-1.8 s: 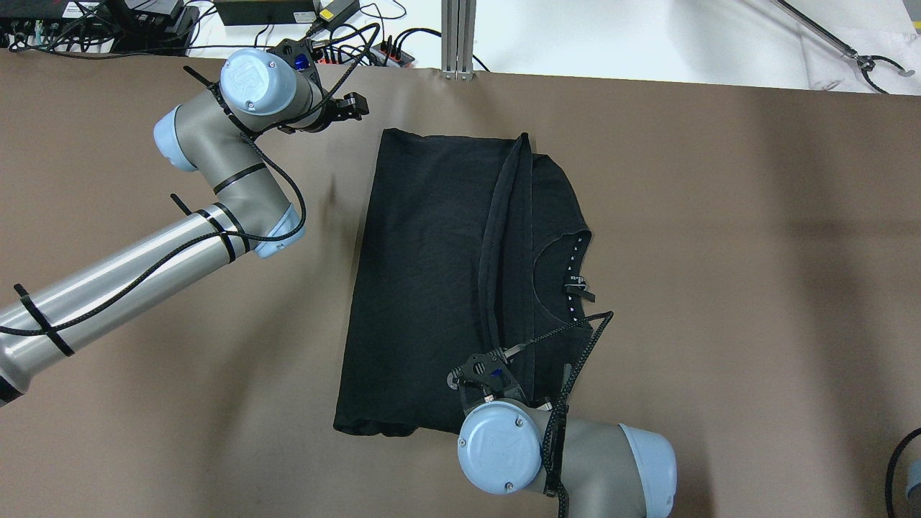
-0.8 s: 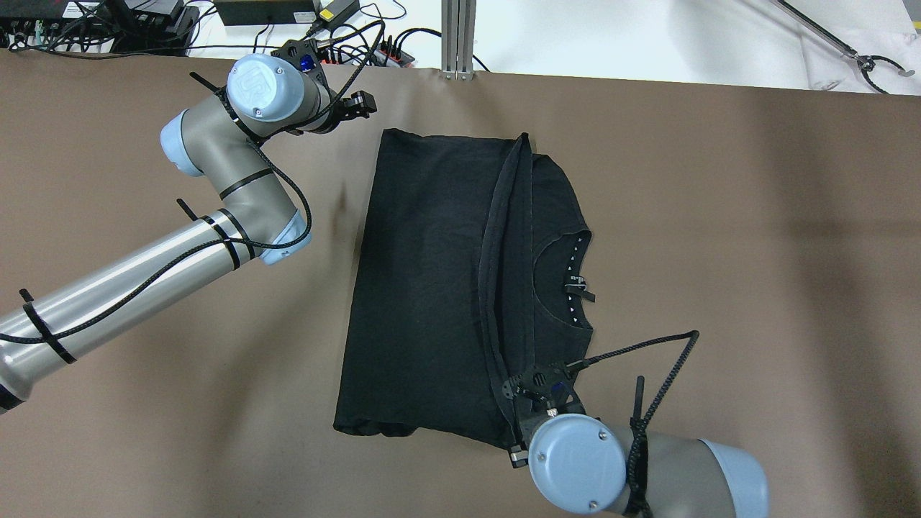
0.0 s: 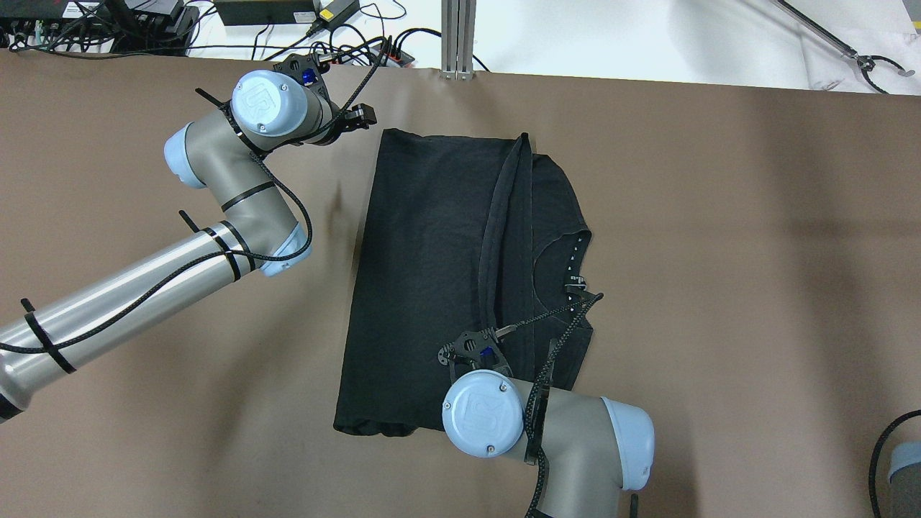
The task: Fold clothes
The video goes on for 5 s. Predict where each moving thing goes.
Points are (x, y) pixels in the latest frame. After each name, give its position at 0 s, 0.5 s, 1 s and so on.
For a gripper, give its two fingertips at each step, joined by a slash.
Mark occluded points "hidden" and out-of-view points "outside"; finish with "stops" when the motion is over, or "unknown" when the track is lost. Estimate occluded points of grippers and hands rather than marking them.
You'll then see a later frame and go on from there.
black T-shirt: (466, 286) (466, 286) (466, 286) (466, 286) (466, 287) (467, 288) (485, 325) (496, 349) stops
robot's left gripper: (324, 136)/(366, 124) (323, 141)/(365, 129) (322, 145)/(363, 133) (328, 151)/(370, 139) stops
robot's right gripper: (476, 416)/(523, 398) (492, 409)/(513, 400) (510, 387)/(510, 387) (511, 399)/(512, 398) (495, 415)/(515, 406) (509, 403)/(510, 402) (560, 476)/(561, 476) (564, 489)/(566, 488) (524, 456)/(568, 462) (537, 447)/(575, 478) (548, 470)/(586, 500)

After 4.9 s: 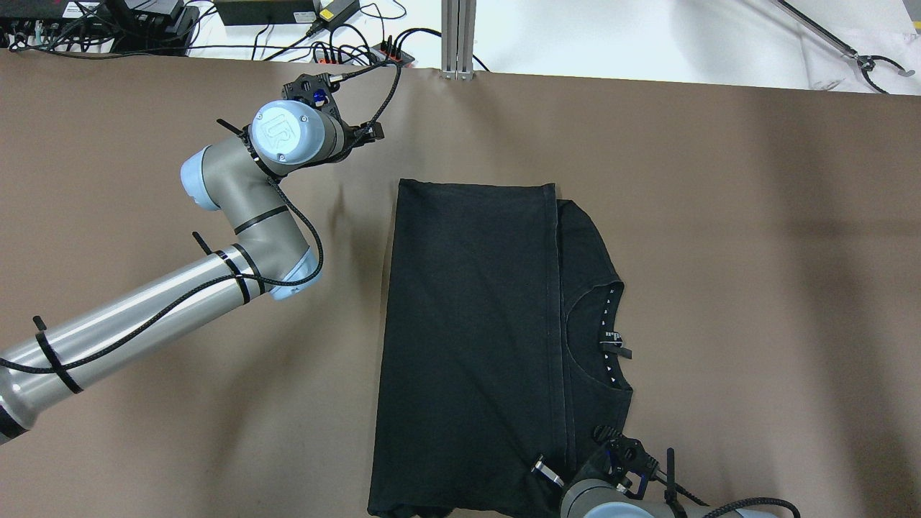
black T-shirt: (497, 350) (497, 350) (497, 350) (497, 350) (497, 350) (497, 350) (497, 350) (497, 350) (497, 350) (498, 344) (500, 317)
robot's left gripper: (330, 149)/(372, 137) (331, 149)/(373, 137) (332, 148)/(374, 136) (345, 163)/(386, 145) (346, 281)/(389, 255) (345, 421)/(384, 393) (356, 487)/(387, 464) (360, 515)/(389, 494) (377, 506)/(381, 502) (376, 495)/(376, 495) (385, 392)/(386, 391)
robot's right gripper: (548, 468)/(586, 498) (553, 478)/(589, 506) (564, 485)/(579, 497) (567, 487)/(568, 488) (568, 487)/(569, 487) (570, 486)/(571, 487) (571, 485)/(571, 486) (572, 485)/(573, 485) (578, 485)/(579, 486) (574, 478)/(575, 479) (578, 369)/(579, 370)

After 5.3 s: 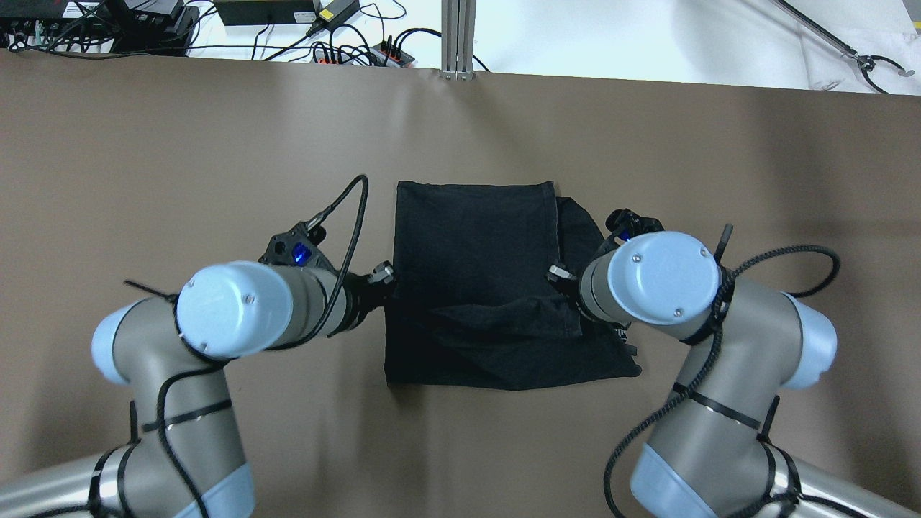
black T-shirt: (504, 289) (505, 262) (515, 230) stops
robot's left gripper: (386, 296)/(387, 296) (390, 199)/(391, 199) (369, 148)/(384, 138) (337, 126)/(377, 105) (326, 112)/(368, 93) (327, 111)/(368, 91) (324, 108)/(366, 87) (323, 106)/(364, 85) (306, 96)/(348, 78) (174, 75)/(224, 80) outside/(0, 102)
robot's right gripper: (573, 298)/(574, 298) (555, 215)/(556, 216) (556, 153)/(572, 159) (554, 131)/(599, 141) (526, 178)/(573, 175) (524, 215)/(568, 201) (528, 181)/(574, 175) (571, 116)/(611, 135) (606, 108)/(650, 121) (725, 116)/(774, 105) (909, 140)/outside

